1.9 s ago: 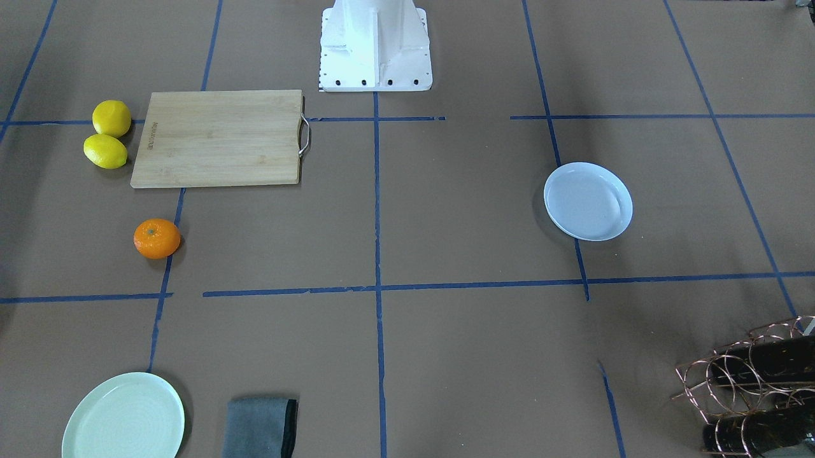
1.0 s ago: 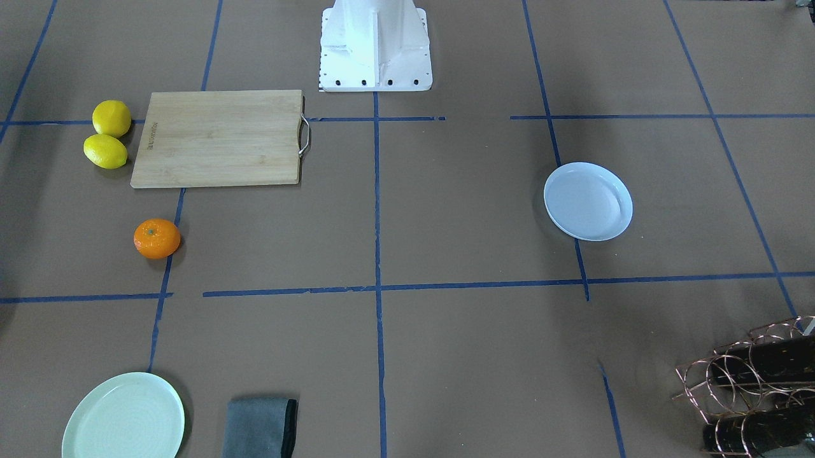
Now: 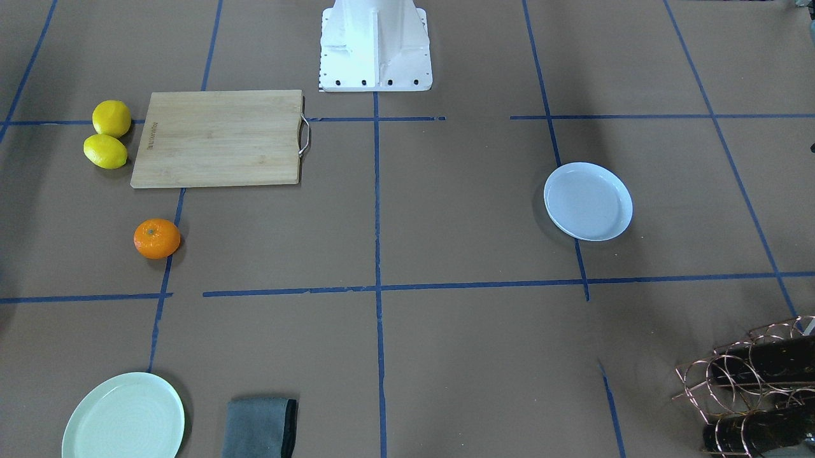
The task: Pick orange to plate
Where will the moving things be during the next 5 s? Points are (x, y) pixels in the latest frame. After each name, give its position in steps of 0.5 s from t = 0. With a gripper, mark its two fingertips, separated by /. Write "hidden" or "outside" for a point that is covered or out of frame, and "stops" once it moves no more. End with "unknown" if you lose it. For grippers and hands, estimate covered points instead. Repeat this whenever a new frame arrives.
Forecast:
pale blue plate: (588, 201) (588, 201) (588, 201) (588, 201) (588, 201) (587, 207) (570, 200) (522, 200) (434, 218) (400, 228) (384, 234)
robot's left gripper: outside/(814, 154) (804, 191)/(755, 175) (718, 199)/(679, 188) (654, 202)/(634, 199) (641, 209)/(621, 206) (631, 213)/(619, 212) (618, 209)/(617, 209) (575, 207)/(574, 206) (479, 230)/(478, 230) (434, 239)/(432, 238) (426, 244)/(425, 244)

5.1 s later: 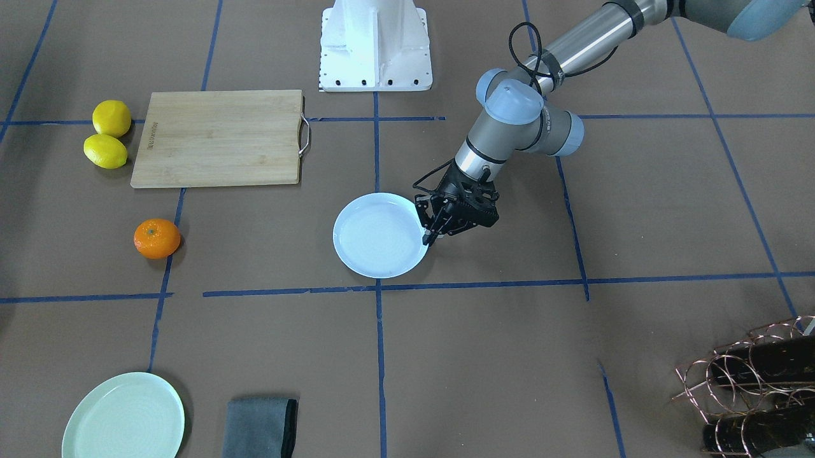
robot's left gripper: (426, 244)/(425, 244) (431, 244)/(411, 237) (461, 237)/(419, 222) (593, 226)/(543, 206) (785, 212)/(733, 196) outside outside stops
robot's right gripper: outside outside outside outside outside outside (55, 223)/outside (147, 224)/(97, 243) (179, 227)/(130, 242) stops

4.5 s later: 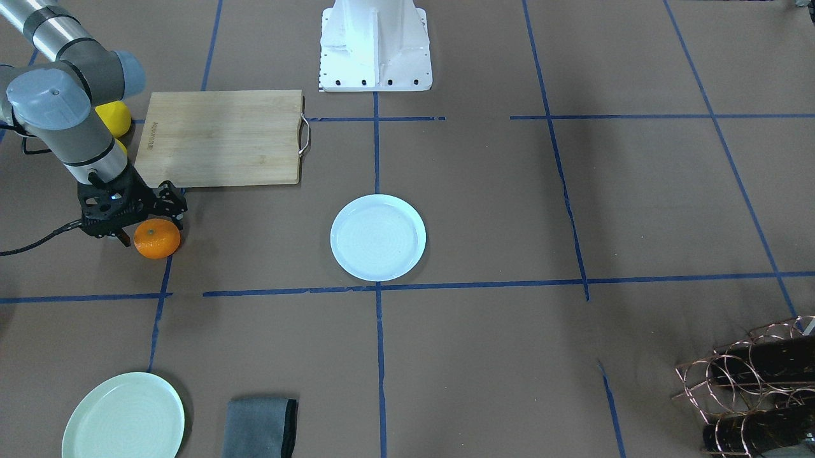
orange: (157, 238) (161, 239) (169, 239) (238, 232) (307, 225) (354, 224) (379, 226) stops
robot's right gripper: (179, 229)/(131, 244) (181, 232)/(133, 246) (187, 237)/(147, 249) (227, 239)/(187, 252) (323, 224)/(284, 232) (383, 226)/(346, 230) (399, 231)/(362, 233) (399, 234)/(359, 235) (400, 236)/(354, 238) (315, 242)/(258, 249) (60, 248)/outside

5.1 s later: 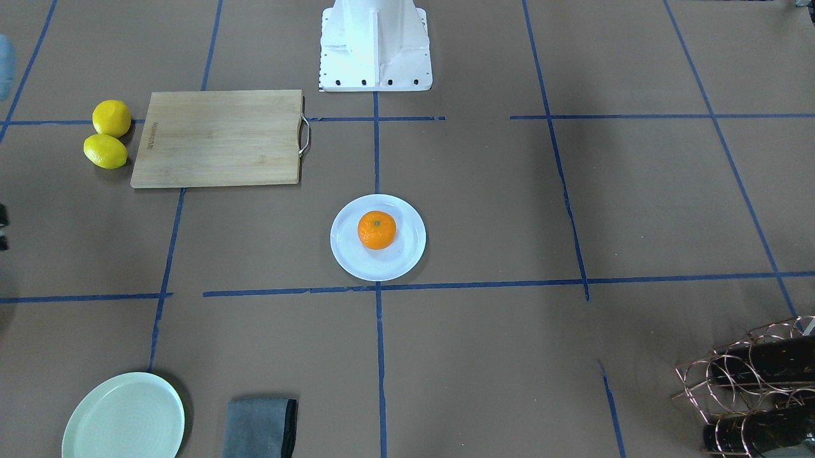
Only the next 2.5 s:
robot's right gripper: (3, 244)/outside outside outside outside outside outside

